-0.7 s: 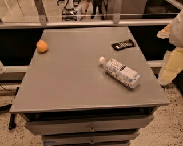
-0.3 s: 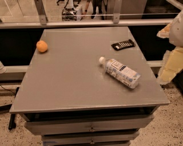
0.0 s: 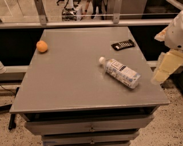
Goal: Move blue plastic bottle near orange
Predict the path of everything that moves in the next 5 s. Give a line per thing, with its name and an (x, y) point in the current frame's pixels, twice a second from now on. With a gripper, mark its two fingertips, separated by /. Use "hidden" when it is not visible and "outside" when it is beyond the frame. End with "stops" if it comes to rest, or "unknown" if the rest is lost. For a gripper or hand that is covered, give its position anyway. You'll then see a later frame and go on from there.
clear plastic bottle with blue label: (121, 73) (121, 73) (121, 73) (121, 73) (119, 72) (118, 72) (115, 63) (113, 55) (113, 55) (110, 44) (100, 33)
robot gripper with yellow fingers: (155, 82)/(156, 38) (144, 86)/(149, 45) (135, 91)/(142, 53) (129, 94)/(137, 59) (126, 89)/(133, 63) (123, 85)/(129, 66) (120, 74)/(125, 59) (118, 65)/(123, 50) (118, 66)/(123, 50) (114, 53)/(118, 40) (103, 41)/(107, 30)

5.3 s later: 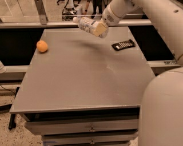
clear plastic bottle with blue label: (91, 27) (84, 24) (76, 21) (70, 22) (66, 34) (63, 39) (61, 42) (59, 43) (58, 43) stops
robot gripper with yellow fingers: (95, 34)/(99, 23) (87, 32)/(91, 20) (79, 29)/(83, 17) (73, 31)/(77, 19) (68, 41)/(72, 31) (65, 46)/(69, 35) (63, 48)/(67, 37) (61, 49)/(65, 38) (61, 49)/(64, 38) (61, 50)/(65, 38) (64, 48)/(69, 36)

